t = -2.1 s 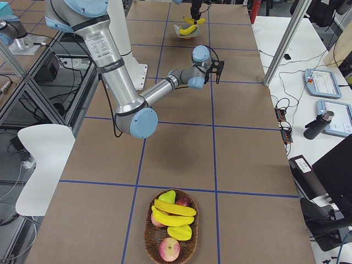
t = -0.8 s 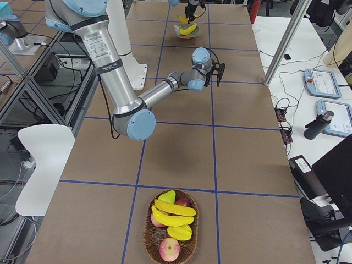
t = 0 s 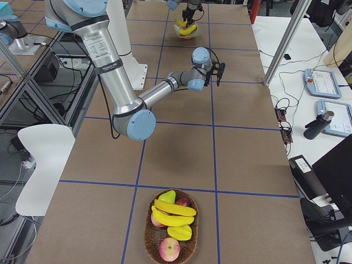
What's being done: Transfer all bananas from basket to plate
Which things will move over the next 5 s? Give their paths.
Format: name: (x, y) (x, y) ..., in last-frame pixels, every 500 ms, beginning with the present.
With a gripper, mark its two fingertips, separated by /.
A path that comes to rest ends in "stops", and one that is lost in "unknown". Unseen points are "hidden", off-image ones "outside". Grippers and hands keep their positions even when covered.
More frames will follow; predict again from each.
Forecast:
robot's left gripper: (184, 23)/(186, 26) (183, 24)/(186, 28) (183, 21)/(188, 29) (187, 22)/(192, 29) (193, 25)/(198, 30) (195, 25)/(200, 31) (196, 26)/(201, 31) stops
robot's right gripper: (212, 70)/(208, 83) (212, 68)/(208, 82) (212, 68)/(208, 82) (215, 71)/(211, 85) (219, 93)/(215, 107) (215, 129)/(211, 145) (198, 167)/(196, 185) (184, 189)/(182, 207) (180, 194)/(178, 212) (178, 197)/(176, 213) (177, 200)/(176, 212)

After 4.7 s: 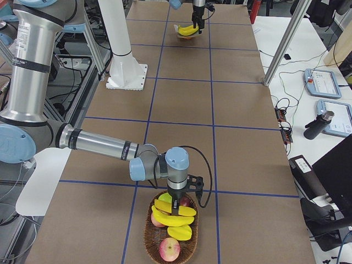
straighter yellow banana: (175, 208) (175, 206) (176, 203) (177, 200) (184, 188) (191, 176) (201, 149) (211, 117) (221, 86) (212, 70) (203, 55)
robot's left gripper: (195, 29)/(199, 34) (194, 29)/(199, 33) (195, 28)/(200, 33) (195, 28)/(200, 33) (195, 28)/(200, 33) (196, 29)/(201, 34) (201, 34)/(204, 37) (203, 34)/(206, 36) (204, 34)/(207, 34) (203, 38)/(204, 37) (195, 44)/(194, 41)
robot's right gripper: (178, 197)/(176, 213) (177, 200)/(176, 212) (178, 201)/(177, 210) (179, 197)/(179, 206) (179, 190)/(179, 200) (190, 176)/(191, 186) (217, 145)/(216, 154) (226, 107)/(225, 115) (220, 83)/(219, 90) (209, 65)/(209, 72) (202, 54)/(202, 61)

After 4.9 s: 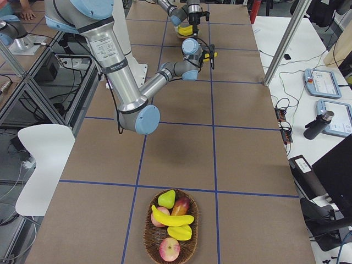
straighter yellow banana: (204, 56) (197, 53) (191, 50) (189, 48) (187, 46) (187, 44) (187, 44) (187, 43) (189, 41) (193, 35) (196, 29)
robot's left gripper: (196, 44)/(195, 41) (188, 47)/(186, 43) (186, 49)/(183, 44) (185, 50)/(182, 45) (184, 51)/(181, 46) (183, 51)/(180, 46) (183, 51)/(180, 47) (181, 52)/(180, 49) (183, 50)/(183, 48) (188, 41)/(189, 40) (193, 33)/(196, 33)
robot's right gripper: (203, 55)/(202, 62) (197, 50)/(197, 58) (192, 48)/(192, 55) (191, 45)/(191, 53) (190, 43)/(190, 51) (189, 43)/(189, 50) (188, 43)/(188, 50) (188, 42)/(188, 50) (188, 45)/(188, 60) (195, 62)/(194, 77) (201, 72)/(199, 87)

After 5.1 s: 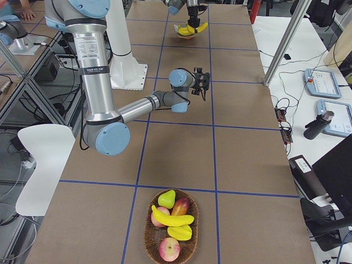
straighter yellow banana: (197, 29) (195, 29) (193, 30) (191, 30) stops
robot's left gripper: (193, 33)/(196, 33) (191, 32)/(193, 33) (188, 33)/(190, 35) (187, 33)/(189, 35) (186, 33)/(188, 35) (186, 30)/(190, 35) (189, 28)/(192, 32) (193, 28)/(196, 31) (195, 29)/(197, 32) stops
robot's right gripper: (203, 74)/(201, 89) (209, 87)/(208, 101) (210, 87)/(208, 102) (209, 87)/(208, 102) (209, 87)/(208, 101) (209, 87)/(208, 102) (213, 96)/(212, 111) (218, 136)/(216, 153) (212, 177)/(209, 197) (183, 199)/(179, 220) (173, 207)/(169, 228)

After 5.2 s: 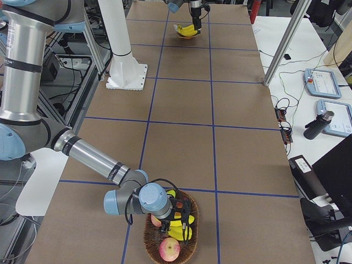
curved yellow banana: (172, 219) (174, 216) (177, 213) (179, 211) (207, 178) (233, 146) (228, 113) (223, 79) (217, 61) (210, 51) (203, 42)
robot's left gripper: (196, 30)/(199, 34) (196, 31)/(199, 34) (196, 31)/(199, 33) (196, 31)/(199, 33) (197, 31)/(200, 34) (200, 34)/(204, 36) (205, 37)/(209, 38) (208, 38)/(212, 38) (209, 38)/(215, 35) (204, 38)/(211, 33) (200, 39)/(206, 31)
robot's right gripper: (172, 208)/(169, 229) (171, 210)/(168, 227) (171, 214)/(169, 224) (175, 208)/(174, 217) (198, 186)/(198, 195) (230, 143)/(229, 152) (239, 103)/(237, 111) (226, 72)/(223, 78) (208, 53)/(206, 59) (198, 43)/(197, 50) (196, 38)/(195, 44)

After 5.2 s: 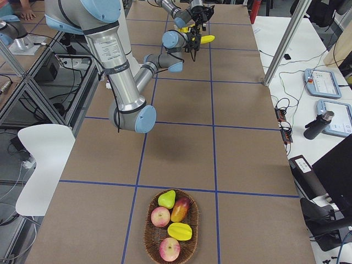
curved yellow banana: (200, 38) (200, 38) (200, 37) (199, 37) (199, 37) (199, 31) (197, 24) (195, 22) (193, 20) (191, 19) (188, 18)
robot's left gripper: (199, 39)/(204, 31) (198, 41)/(203, 33) (198, 42)/(203, 35) (199, 41)/(201, 38) (199, 42)/(201, 38) (199, 39)/(201, 37) (197, 28)/(199, 27) (190, 25)/(191, 26) (191, 22)/(192, 23) (191, 20)/(193, 22) (188, 19)/(189, 22)
robot's right gripper: (196, 37)/(195, 43) (196, 34)/(194, 41) (196, 34)/(194, 40) (196, 34)/(194, 41) (196, 28)/(193, 43) (202, 43)/(199, 58) (210, 64)/(207, 79) (211, 83)/(210, 98) (212, 91)/(211, 105) (212, 99)/(212, 113) (213, 102)/(213, 117)

